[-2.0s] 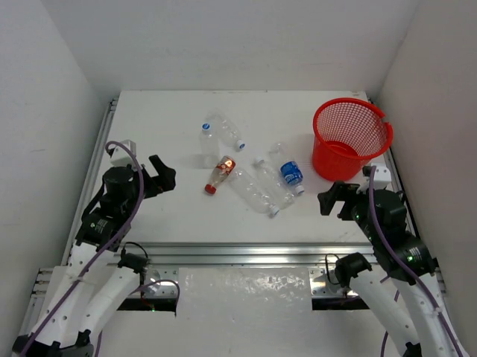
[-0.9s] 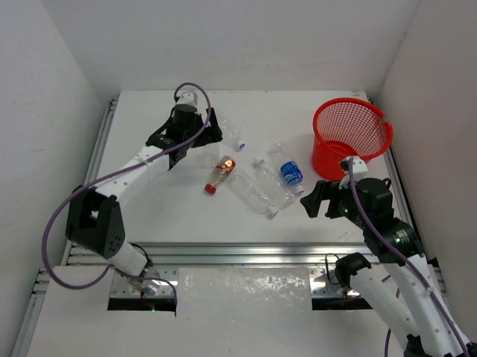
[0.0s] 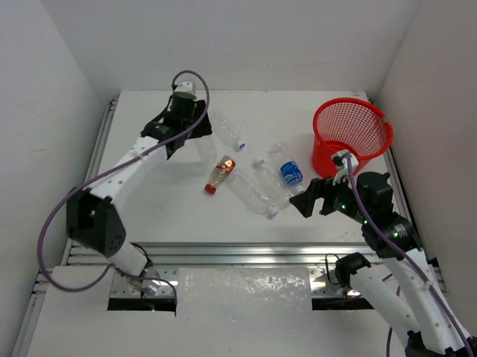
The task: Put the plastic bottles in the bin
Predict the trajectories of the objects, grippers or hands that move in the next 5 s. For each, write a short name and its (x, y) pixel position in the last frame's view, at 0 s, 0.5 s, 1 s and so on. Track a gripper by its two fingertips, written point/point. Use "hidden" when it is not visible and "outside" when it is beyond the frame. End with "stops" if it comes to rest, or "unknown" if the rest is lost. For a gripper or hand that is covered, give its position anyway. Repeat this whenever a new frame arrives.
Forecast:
clear bottle with blue-white cap: (203, 138) (237, 176) (253, 173) (308, 127) (355, 128) (347, 138) stops
small bottle with red cap and label: (221, 175) (221, 175) (221, 175) (221, 175) (221, 175) (221, 175) (221, 175) (209, 172) (228, 176) (233, 179) (234, 184)
robot's left gripper: (196, 127)/(209, 125) (231, 157)/(238, 158) (237, 161)/(242, 163) (156, 137)/(182, 127) (172, 157)/(199, 152) (191, 164)/(216, 160) (204, 168)/(226, 168) (203, 170)/(215, 169) (232, 164)/(238, 169) (243, 177)/(245, 185) (241, 175)/(244, 181)
robot's right gripper: (291, 199)/(312, 191) (254, 187)/(267, 167) (236, 194)/(243, 180) (299, 133)/(315, 130) (354, 113)/(369, 119) (340, 101)/(365, 111) (280, 169)/(298, 164) (275, 179)/(290, 171) (247, 180)/(256, 169) (232, 175)/(234, 172) (233, 173)/(235, 170)

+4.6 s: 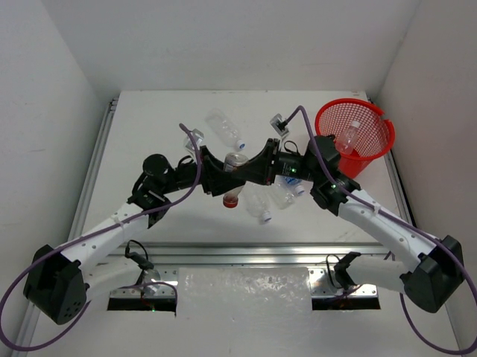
small bottle with red cap and label: (233, 179) (234, 185) (235, 191) (233, 190) (258, 173) (330, 129) (358, 135) (354, 147) hidden (359, 149) (359, 149)
clear bottle with white cap: (253, 194) (253, 194) (253, 194) (253, 194) (253, 194) (253, 194) (253, 194) (253, 194) (249, 193) (243, 199) (245, 197)
robot's left gripper: (242, 175)/(244, 182) (241, 175)/(243, 182) (242, 186)/(243, 193) (241, 185)/(243, 192) (239, 180)/(245, 194) (200, 167)/(221, 162) (217, 190)/(240, 185) (242, 194)/(264, 190) (237, 198)/(249, 196) (243, 204)/(250, 211) (245, 201)/(251, 208)
robot's right gripper: (234, 172)/(234, 172) (233, 174)/(235, 171) (231, 169)/(234, 162) (229, 181)/(234, 171) (234, 172)/(240, 167) (334, 111)/(350, 115) (357, 105)/(385, 118) (328, 127)/(356, 135) (294, 154)/(317, 155) (242, 193)/(252, 180) (242, 183)/(260, 178)

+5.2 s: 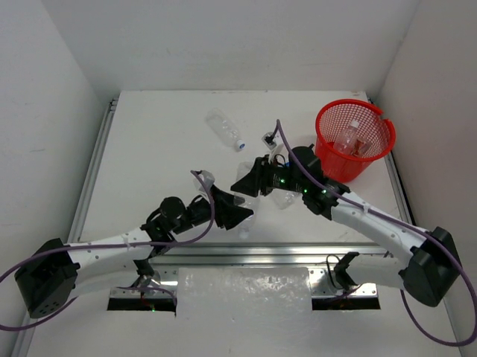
clear bottle with white cap: (247, 199) (325, 127) (338, 133) (333, 133) (330, 132) stops
clear bottle with white cap: (274, 183) (274, 183) (274, 183) (274, 183) (274, 183) (271, 184) (259, 188) (244, 195) (241, 198) (300, 155) (350, 127)
robot's left gripper: (248, 202)/(253, 210) (216, 190)/(238, 191) (210, 202)/(234, 201) (230, 192)/(253, 185) (253, 183)/(275, 174) (266, 179)/(278, 174) (251, 186)/(269, 179) (244, 190)/(252, 190) (249, 197)/(253, 203) (227, 184)/(246, 190) (195, 200)/(219, 197)
robot's right gripper: (232, 188)/(237, 185) (326, 106)/(340, 111) (356, 104)/(368, 111) (361, 89)/(385, 106) (331, 126)/(356, 139) (331, 139)/(356, 151) (324, 143)/(349, 152) (276, 168)/(291, 166) (240, 195)/(246, 186) (271, 151)/(281, 150) (375, 100)/(387, 106)

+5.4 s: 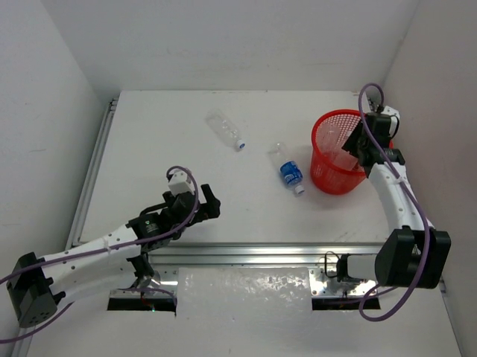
clear bottle with white cap: (353, 151) (349, 156) (349, 159) (352, 162) (354, 163) (355, 165) (355, 165) (355, 165) hidden hidden (353, 166)
clear bottle with blue-white cap: (226, 130) (226, 130) (226, 130) (226, 130) (227, 128) (217, 141) (238, 159) (264, 176) (278, 174) (314, 144) (341, 146)
robot's left gripper: (194, 205)/(218, 201) (197, 207)/(222, 203) (203, 193)/(227, 186) (221, 153)/(243, 143) (221, 141)/(241, 132) (220, 146)/(227, 144) (251, 185)/(256, 190) (262, 201)/(263, 207) (260, 196)/(265, 211) (203, 186)/(227, 185) (198, 201)/(221, 200)
robot's right gripper: (350, 143)/(361, 148) (346, 148)/(356, 153) (347, 129)/(371, 143) (327, 133)/(348, 143) (309, 175)/(326, 178) (301, 188)/(316, 191) (276, 184)/(285, 178) (259, 171)/(270, 164) (265, 163)/(273, 158) (340, 101)/(359, 105) (346, 124)/(363, 129)

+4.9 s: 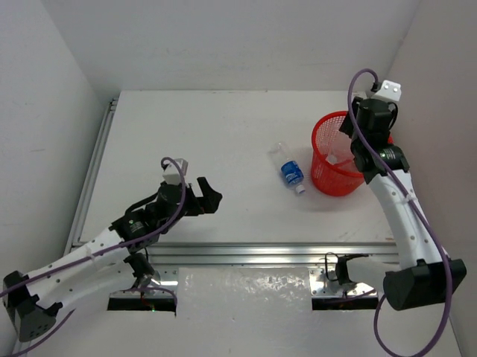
clear bottle with white cap: (332, 144) (327, 146) stops
clear bottle with blue-white cap: (343, 143) (337, 153) (333, 161) stops
bottle with blue label: (288, 168) (286, 168) (286, 168) (287, 168) (286, 169) (264, 182) (242, 202) (245, 209) (266, 191) (332, 144) (366, 146)
red mesh bin: (350, 152) (345, 156) (342, 158) stops
robot's left gripper: (196, 196)/(220, 194) (202, 205)/(225, 204) (212, 206)/(235, 201) (256, 169)/(279, 162) (271, 164)/(292, 157) (254, 175)/(262, 173) (248, 186)/(253, 194) (254, 199)/(255, 210) (249, 173)/(261, 190) (178, 176)/(203, 169) (170, 187)/(196, 181)
robot's right gripper: (353, 117)/(370, 123) (334, 149)/(349, 154) (333, 136)/(360, 146) (343, 130)/(373, 141) (331, 160)/(358, 167) (317, 169)/(342, 173) (267, 189)/(275, 180) (248, 198)/(252, 184) (257, 181)/(263, 174) (353, 118)/(370, 120) (368, 118)/(386, 122)

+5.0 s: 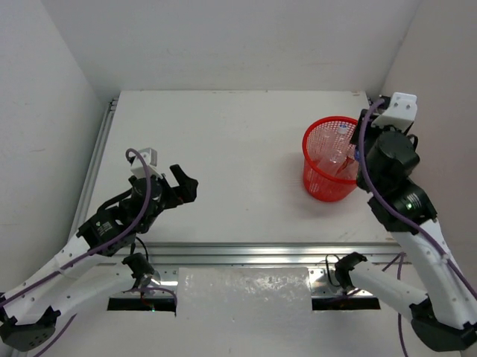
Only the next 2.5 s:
clear bottle with blue-white cap: (338, 144) (338, 147) (338, 150) (338, 154) stops
small bottle with red cap and label: (347, 166) hidden hidden hidden hidden (348, 177)
clear bottle with white cap: (323, 148) (323, 152) (323, 155) stops
clear bottle with white cap: (354, 172) hidden hidden (356, 183) stops
clear bottle with blue-white cap: (332, 163) (329, 166) (326, 168) stops
bottle with blue label: (367, 145) (356, 160) (346, 173) (342, 177) stops
red mesh bin: (342, 158) (343, 162) (344, 165) stops
robot's left gripper: (170, 187)/(196, 181) (170, 190)/(196, 186) (170, 190)/(196, 186) (172, 191)/(199, 186) (159, 170)/(185, 158) (128, 175)/(153, 164)
robot's right gripper: (368, 118)/(386, 122) (358, 145)/(371, 151) (343, 163)/(355, 169) (338, 151)/(364, 162) (337, 158)/(368, 161) (342, 209)/(373, 205)

